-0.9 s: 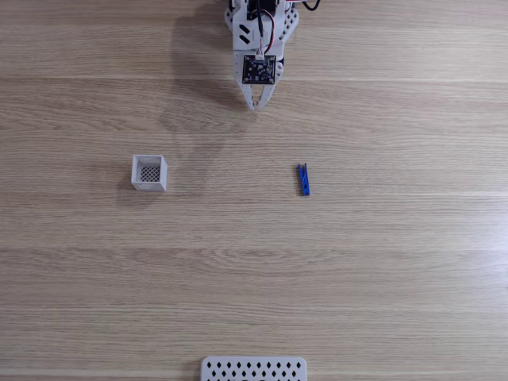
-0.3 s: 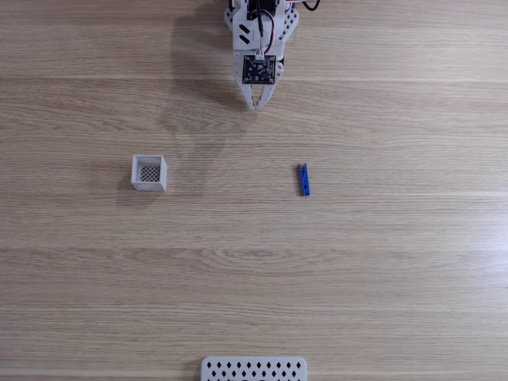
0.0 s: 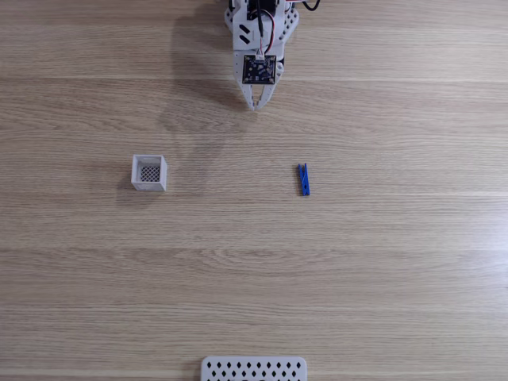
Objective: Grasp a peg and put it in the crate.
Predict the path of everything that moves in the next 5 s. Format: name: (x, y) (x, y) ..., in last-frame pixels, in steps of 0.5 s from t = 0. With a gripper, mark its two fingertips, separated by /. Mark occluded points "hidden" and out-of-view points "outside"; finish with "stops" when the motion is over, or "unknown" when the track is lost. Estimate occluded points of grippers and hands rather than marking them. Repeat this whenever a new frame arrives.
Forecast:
blue clothes peg: (304, 179) (304, 179) (304, 179) (304, 179) (304, 179) (304, 179) hidden hidden (299, 180) hidden (221, 196)
gripper: (254, 109)/(254, 109) (255, 109)/(255, 109) (255, 109)/(255, 109) (255, 109)/(255, 109) (259, 102)/(259, 102) (300, 154)/(304, 154) (295, 170)/(312, 169) (293, 179)/(311, 178) (294, 183)/(299, 183) (298, 195)/(302, 195) (219, 197)/(224, 198)

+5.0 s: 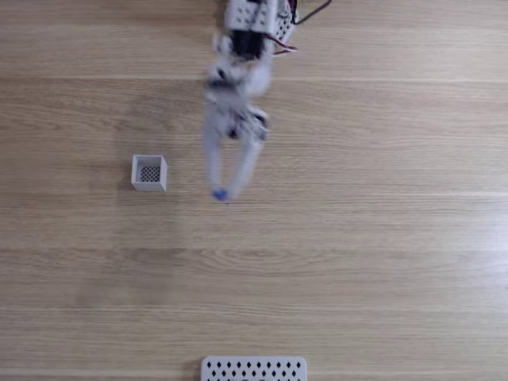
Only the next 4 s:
blue clothes peg: (221, 196) (138, 151) (125, 148) (143, 161) (143, 161) (154, 171) stops
gripper: (219, 197)/(224, 198) (98, 127)/(102, 130) (124, 152)/(128, 155) (140, 164)/(144, 166) (139, 164)/(143, 166) (138, 163)/(145, 168) (139, 162)/(139, 162) (204, 155)/(204, 155) (219, 141)/(219, 141)

